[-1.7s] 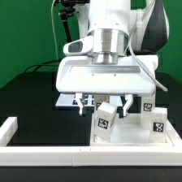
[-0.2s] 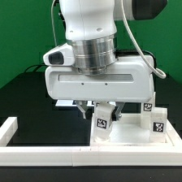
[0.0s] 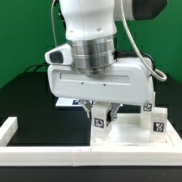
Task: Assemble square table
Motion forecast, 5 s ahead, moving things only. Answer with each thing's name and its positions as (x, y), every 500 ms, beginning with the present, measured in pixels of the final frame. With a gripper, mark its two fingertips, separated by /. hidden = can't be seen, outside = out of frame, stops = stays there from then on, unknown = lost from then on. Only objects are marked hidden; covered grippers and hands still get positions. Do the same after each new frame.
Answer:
white table leg with tags: (102, 123) (102, 123) (103, 123) (102, 124) (102, 124) (102, 124) (102, 124) (101, 124) (103, 124) (106, 123) (102, 124)
gripper: (96, 118)/(109, 120) (99, 118)/(107, 123) (102, 118)/(104, 124) (103, 116)/(105, 126) (95, 115)/(117, 125) (86, 120)/(118, 123) (95, 121)/(108, 123) (96, 119)/(104, 124) (102, 119)/(102, 123) (109, 119)/(108, 123) (100, 117)/(113, 126)

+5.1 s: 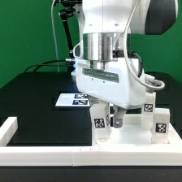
gripper: (98, 118)/(114, 126) (94, 118)/(122, 124) (100, 120)/(111, 123) (100, 120)/(105, 124) (106, 121)/(101, 125) (97, 117)/(108, 124) (93, 118)/(117, 123) (96, 119)/(113, 121) (96, 118)/(102, 122) (102, 118)/(96, 123) (103, 116)/(109, 126)

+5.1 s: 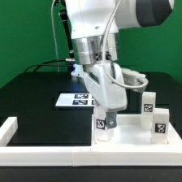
gripper: (102, 117)/(111, 126) (97, 116)/(122, 123) (103, 118)/(113, 121) (105, 118)/(110, 123) (110, 119)/(104, 124) (108, 116)/(113, 127) (101, 117)/(118, 126) (96, 118)/(122, 124) (103, 119)/(111, 123) (107, 119)/(104, 124) (109, 118)/(102, 127)

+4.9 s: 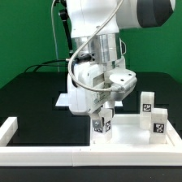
gripper: (108, 119)/(101, 125) (105, 116)/(109, 128) (93, 117)/(117, 125) (99, 120)/(110, 123) (101, 119)/(106, 124) (105, 119)/(99, 124) (108, 119)/(99, 124) (112, 116)/(111, 128) (100, 116)/(114, 127) (101, 119)/(116, 126) (105, 120)/(110, 126)

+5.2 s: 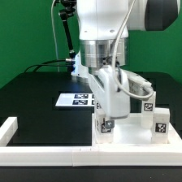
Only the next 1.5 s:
gripper: (105, 120)/(109, 126) (108, 121)/(103, 126) (107, 120)/(101, 126) (121, 103)/(110, 113)

